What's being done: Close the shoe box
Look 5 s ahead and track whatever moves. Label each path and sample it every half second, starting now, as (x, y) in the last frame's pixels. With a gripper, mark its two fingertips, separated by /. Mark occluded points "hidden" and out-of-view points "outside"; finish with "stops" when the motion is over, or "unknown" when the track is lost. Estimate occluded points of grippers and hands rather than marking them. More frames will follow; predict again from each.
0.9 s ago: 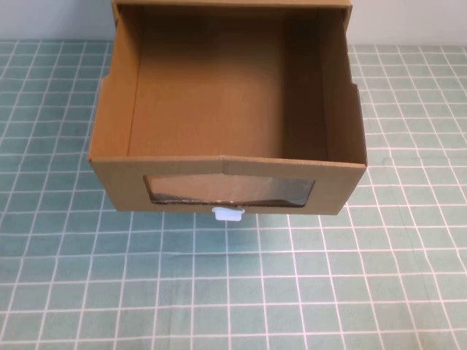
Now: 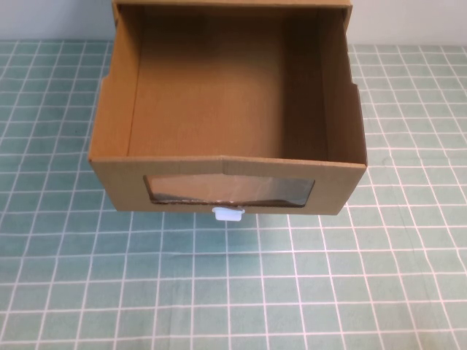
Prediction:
cardboard shoe box drawer: (228, 112) (228, 112) (228, 112) (228, 112) (228, 112) (229, 113) (229, 114) (229, 114) (229, 114) (229, 104) (230, 88)
right gripper: outside outside outside outside outside outside outside outside (253, 230)/(263, 260) (248, 189)/(255, 214) (240, 120)/(243, 138)

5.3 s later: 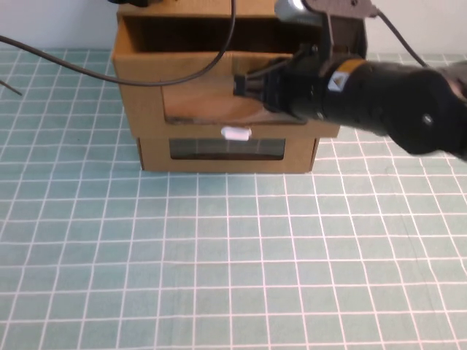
cardboard shoe box drawer: (230, 78) (232, 65) (233, 57) (233, 53) (232, 50) stops
left gripper: (139, 4)/(145, 4) (139, 3)/(145, 4) (139, 3)/(145, 4) outside outside outside outside (4, 298)/(15, 303) stops
right gripper: (236, 79)/(235, 92) (227, 50)/(227, 63) (221, 35)/(222, 47) outside outside outside outside outside outside outside outside

